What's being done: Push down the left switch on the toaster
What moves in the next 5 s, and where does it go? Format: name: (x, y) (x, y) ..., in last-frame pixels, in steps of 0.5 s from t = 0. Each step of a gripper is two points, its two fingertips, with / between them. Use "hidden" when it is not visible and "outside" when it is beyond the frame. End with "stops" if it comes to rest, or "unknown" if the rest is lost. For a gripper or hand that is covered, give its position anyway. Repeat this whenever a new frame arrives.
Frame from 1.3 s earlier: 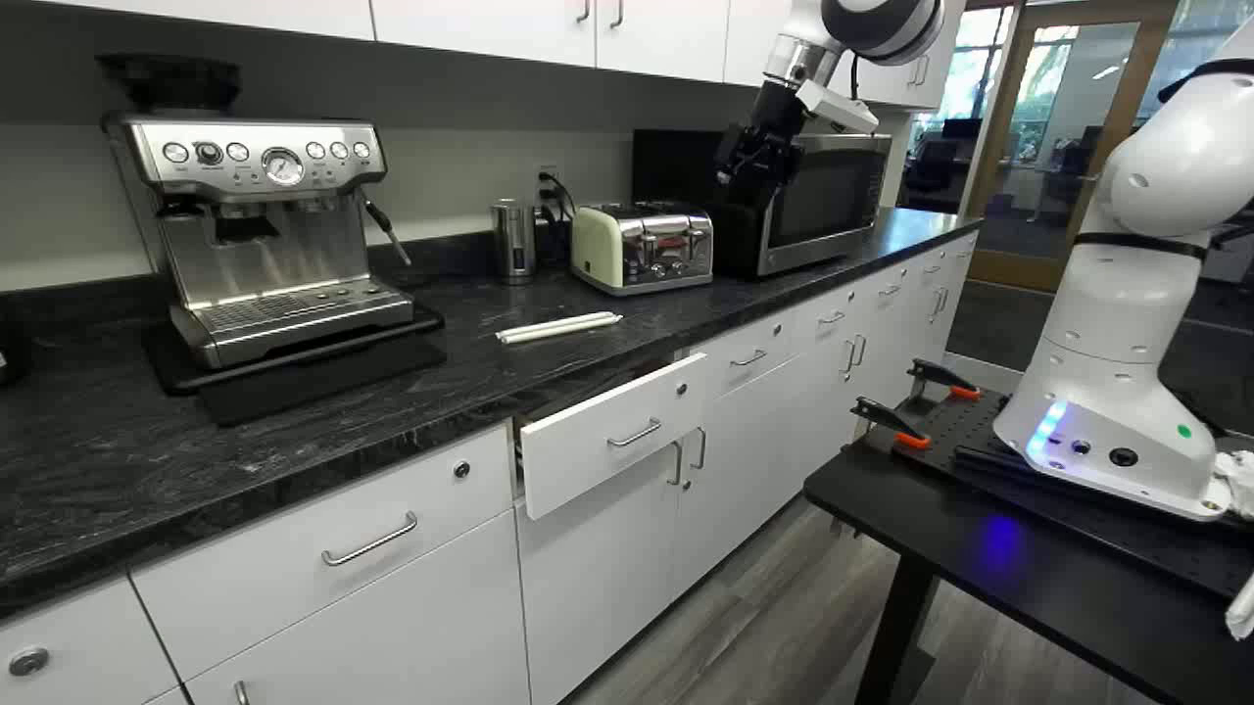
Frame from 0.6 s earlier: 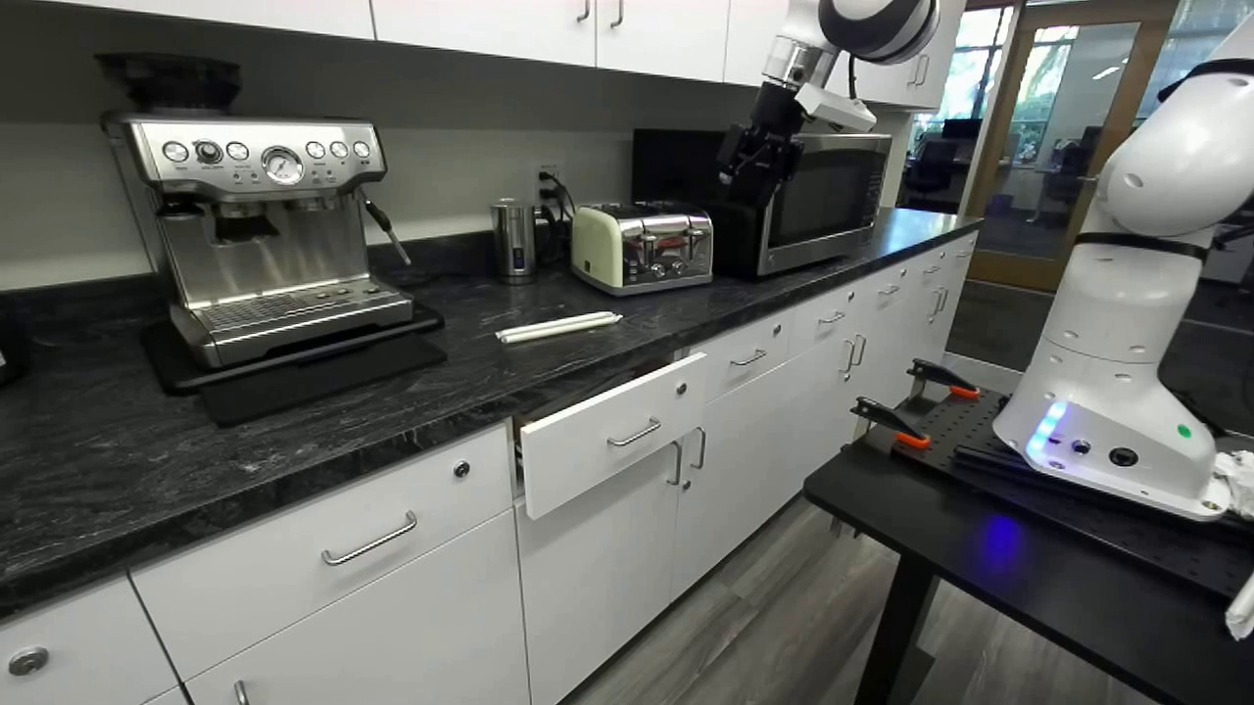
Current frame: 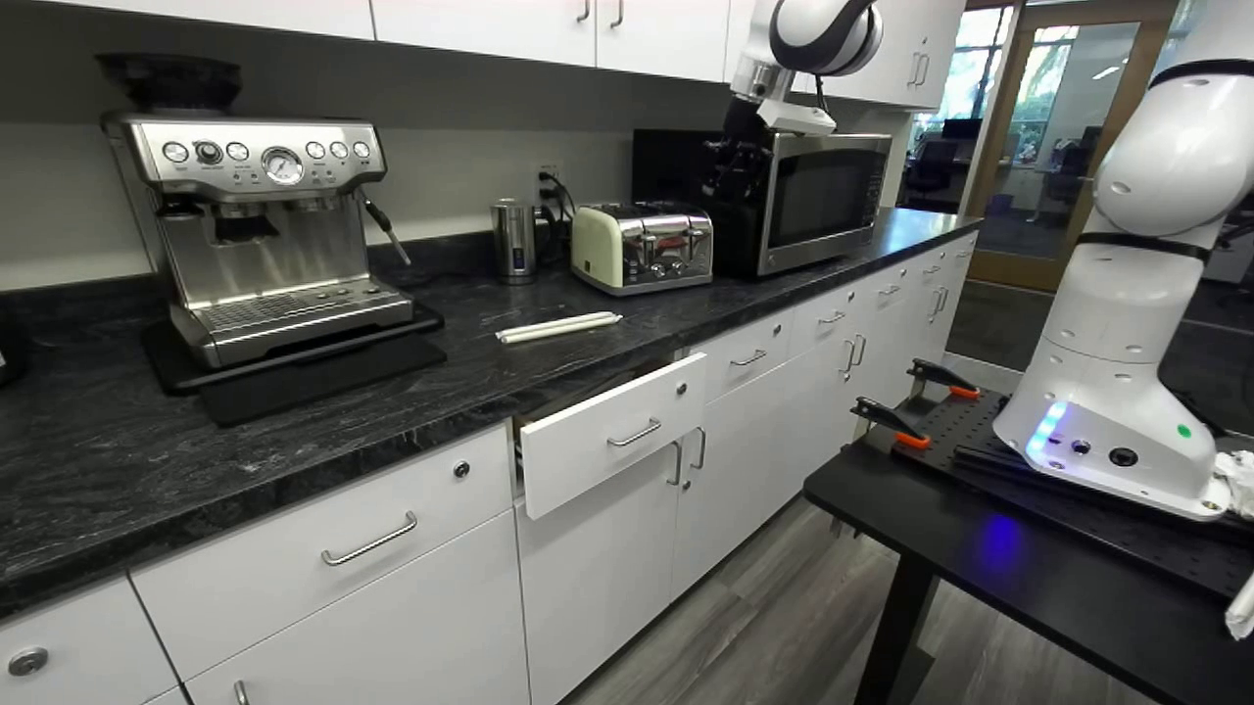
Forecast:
gripper: (732, 207)/(707, 207) (704, 200)/(699, 200) (701, 201)/(701, 201) (681, 207)/(680, 207) (660, 223)/(660, 223) (648, 231)/(648, 231) (648, 238)/(648, 238) (649, 251)/(649, 251) (650, 259)/(649, 259) (649, 258)/(649, 258) (662, 209)/(662, 209)

